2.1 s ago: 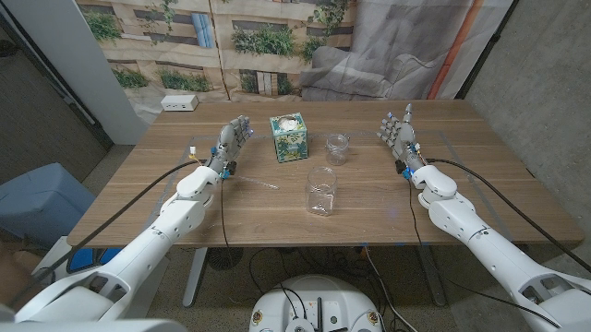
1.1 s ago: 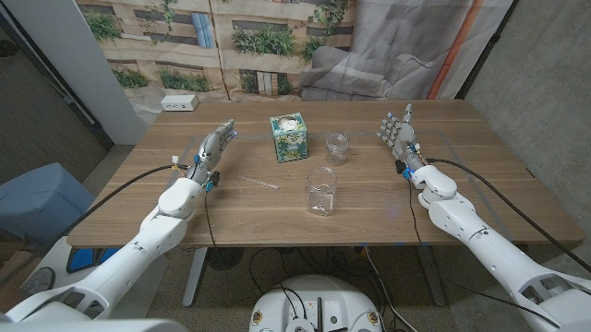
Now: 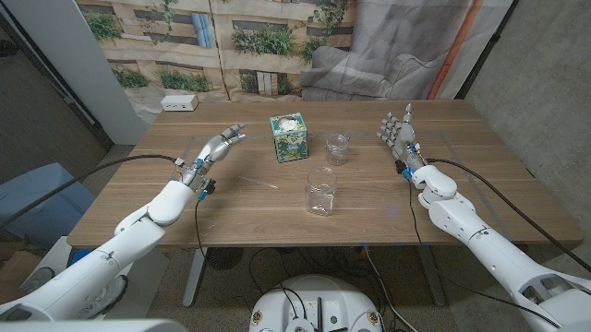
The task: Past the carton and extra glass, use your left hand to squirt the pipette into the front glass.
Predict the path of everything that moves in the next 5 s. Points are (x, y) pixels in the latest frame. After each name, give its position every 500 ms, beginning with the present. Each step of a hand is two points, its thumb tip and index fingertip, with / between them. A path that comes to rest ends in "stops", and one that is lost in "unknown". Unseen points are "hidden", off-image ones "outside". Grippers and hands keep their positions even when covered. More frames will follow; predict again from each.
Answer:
left hand: (244, 136)/(243, 125) (249, 144)/(248, 126) (253, 154)/(255, 135) (257, 164)/(263, 142) (262, 173)/(270, 153) (264, 177)/(273, 158) (265, 180)/(276, 161) (265, 184)/(278, 165) (260, 185)/(276, 166) (260, 185)/(275, 168) (262, 186)/(276, 171)

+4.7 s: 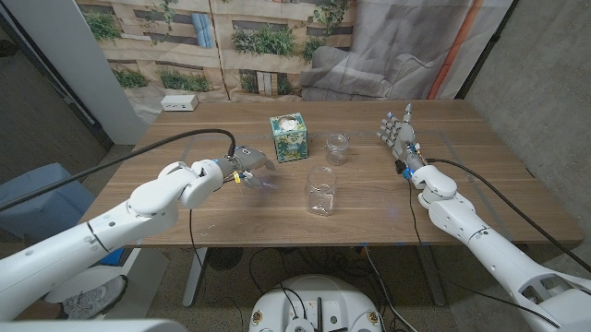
left hand: (260, 185)/(274, 169) (264, 187)/(277, 173) (264, 189)/(279, 177) (262, 190)/(278, 181) (264, 190)/(278, 183) (266, 191)/(277, 184) (268, 191)/(276, 185) (268, 191)/(276, 187) stops

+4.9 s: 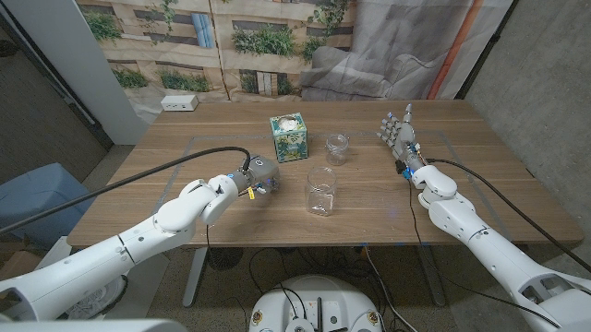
clear plastic pipette: (259, 186) (257, 187) (256, 185) (255, 181) (255, 175) (256, 169) (258, 164) (263, 160) (270, 155) (277, 152) (282, 151)
left hand: (268, 192)/(273, 189) (265, 192)/(272, 190) (264, 189)/(272, 187) (265, 183)/(272, 181) (266, 175)/(272, 173) (268, 168)/(274, 166) (270, 161)/(276, 158) (274, 154)/(280, 152) (279, 147)/(287, 144) (285, 141)/(293, 138) (288, 140)/(295, 135)

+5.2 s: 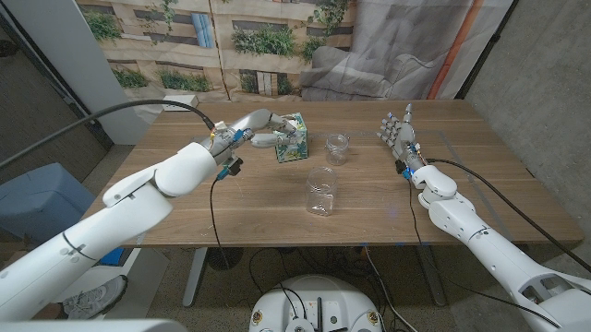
clear plastic pipette: (284, 151) (290, 148) (294, 140) (298, 132) (302, 130) (308, 131) (317, 136) (328, 145) (330, 153) stops
left hand: (289, 139)/(296, 134) (297, 134)/(297, 125) (297, 126)/(299, 117) (298, 119)/(302, 111) (301, 117)/(305, 109) (307, 118)/(311, 110) (316, 124)/(321, 116) (327, 132)/(332, 125) (330, 139)/(335, 133) stops

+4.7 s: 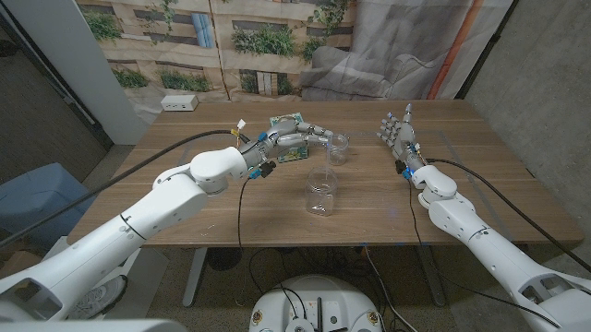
clear plastic pipette: (328, 156) (330, 157) (331, 159) (330, 163) (330, 167) (329, 170) (328, 170) stops
left hand: (328, 141)/(332, 135) (329, 141)/(333, 135) (330, 145)/(333, 137) (330, 149)/(334, 142) (330, 153)/(334, 147) (329, 156)/(334, 150) stops

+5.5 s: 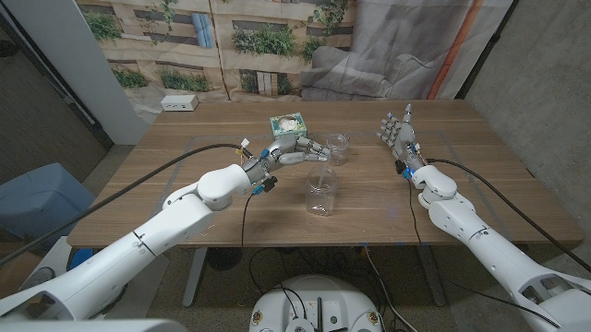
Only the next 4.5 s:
clear plastic pipette: (323, 172) (324, 172) (325, 172) (326, 172) (327, 172) (326, 169) (327, 166) (329, 160) (329, 152) (328, 147)
left hand: (327, 159)/(330, 152) (327, 159)/(330, 152) (327, 159)/(330, 151) (328, 159)/(331, 152) (328, 160)/(331, 152) (327, 157)/(331, 150) (328, 153)/(332, 146) (332, 148)/(335, 140) (330, 139)/(334, 131) (329, 133)/(332, 125)

